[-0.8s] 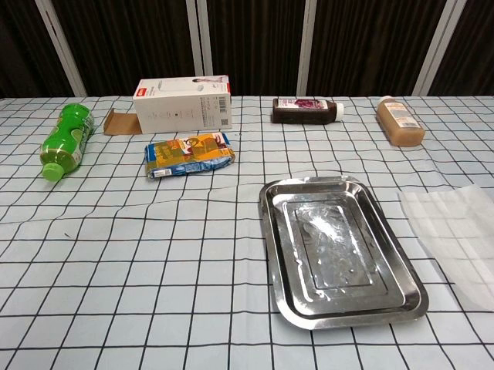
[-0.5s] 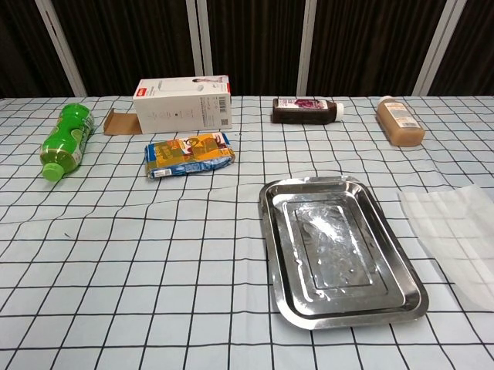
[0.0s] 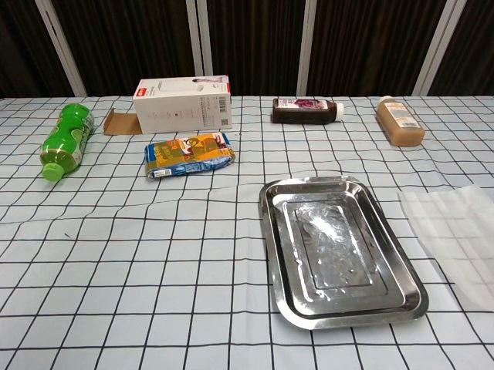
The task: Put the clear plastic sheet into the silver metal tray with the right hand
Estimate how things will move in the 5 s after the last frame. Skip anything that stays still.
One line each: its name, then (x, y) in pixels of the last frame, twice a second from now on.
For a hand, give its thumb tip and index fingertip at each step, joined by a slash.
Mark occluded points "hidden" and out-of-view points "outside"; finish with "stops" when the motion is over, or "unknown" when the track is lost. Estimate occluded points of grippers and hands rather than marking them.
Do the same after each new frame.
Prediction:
translucent white plastic sheet: (465, 242) (465, 242) (465, 242) (465, 242) (465, 242) (465, 242) (463, 240) (461, 232) (455, 206) (406, 180) (354, 203)

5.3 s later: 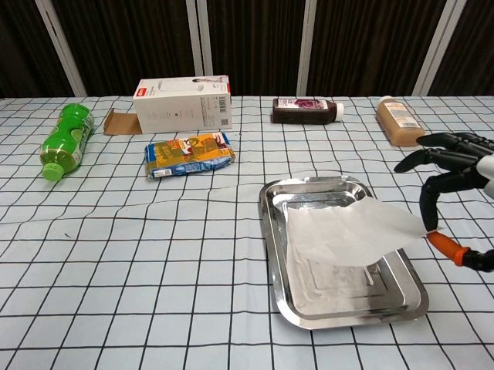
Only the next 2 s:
translucent white plastic sheet: (354, 230) (353, 234) (346, 233) (343, 232) (344, 246)
right five-fingered robot hand: (430, 235)/(431, 228) (428, 251)/(429, 244) (418, 254)/(418, 247) (414, 254)/(414, 247) (417, 255)/(389, 217)

